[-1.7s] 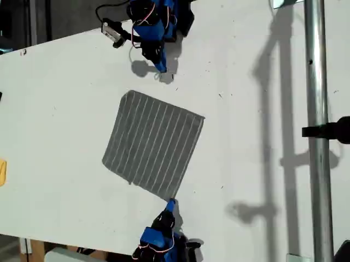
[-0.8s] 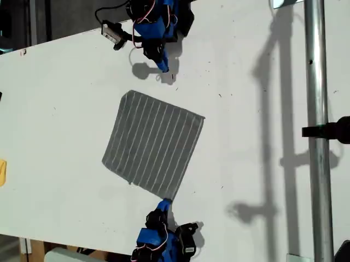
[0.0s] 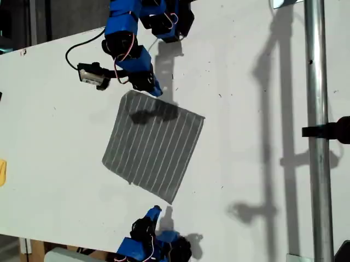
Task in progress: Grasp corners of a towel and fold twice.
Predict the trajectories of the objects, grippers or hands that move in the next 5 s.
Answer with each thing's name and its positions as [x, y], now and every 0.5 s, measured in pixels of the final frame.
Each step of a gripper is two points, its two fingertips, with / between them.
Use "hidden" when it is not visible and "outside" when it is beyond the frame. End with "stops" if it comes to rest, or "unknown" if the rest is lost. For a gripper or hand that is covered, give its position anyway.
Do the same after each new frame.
robot's left gripper: [158, 206]/[158, 206] [158, 205]/[158, 205] [160, 205]/[160, 205] [157, 204]/[157, 204] [157, 203]/[157, 203] [158, 203]/[158, 203] [158, 203]/[159, 199] [163, 202]/[168, 188] [164, 198]/[168, 187] [168, 195]/[171, 186] [171, 191]/[171, 191]
robot's right gripper: [157, 96]/[157, 96] [165, 110]/[165, 110] [167, 112]/[160, 94] [176, 112]/[165, 93] [186, 112]/[175, 94] [188, 116]/[179, 101] [186, 119]/[186, 119] stops

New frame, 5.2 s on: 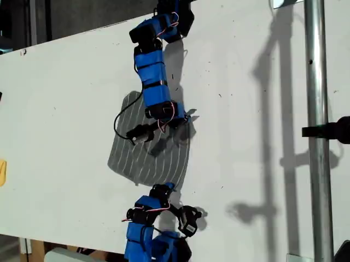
grey striped towel: [151, 141] [172, 139] [162, 133] [156, 130] [153, 130] [150, 129] [150, 131] stops
robot's left gripper: [171, 187]/[171, 186] [183, 191]/[183, 190] [154, 173]/[154, 173] [125, 165]/[125, 164] [129, 166]/[129, 166] [135, 166]/[136, 166] [139, 169]/[139, 168] [135, 180]/[138, 172] [126, 194]/[127, 186] [142, 206]/[142, 202] [165, 197]/[165, 197]
robot's right gripper: [186, 118]/[186, 118] [210, 116]/[209, 116] [170, 92]/[170, 92] [142, 85]/[142, 85] [157, 90]/[157, 90] [162, 91]/[162, 90] [166, 88]/[162, 78] [160, 81]/[154, 63] [148, 74]/[146, 55] [162, 59]/[166, 45] [170, 60]/[176, 43]

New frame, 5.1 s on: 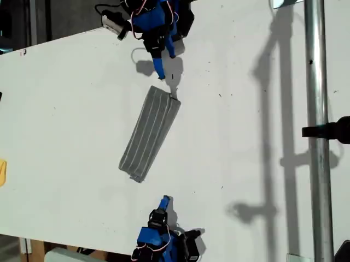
grey striped towel: [150, 133] [150, 133] [150, 133] [147, 136] [144, 139] [144, 139] [144, 141] [145, 139] [163, 110] [171, 98] [170, 103]
robot's right gripper: [170, 60]/[177, 41] [171, 71]/[179, 47] [169, 93]/[179, 72] [159, 110]/[165, 94] [157, 102]/[168, 82] [158, 93]/[168, 76] [154, 103]/[161, 87] [152, 106]/[152, 105] [159, 66]/[159, 65] [157, 98]/[157, 97] [143, 111]/[146, 97]

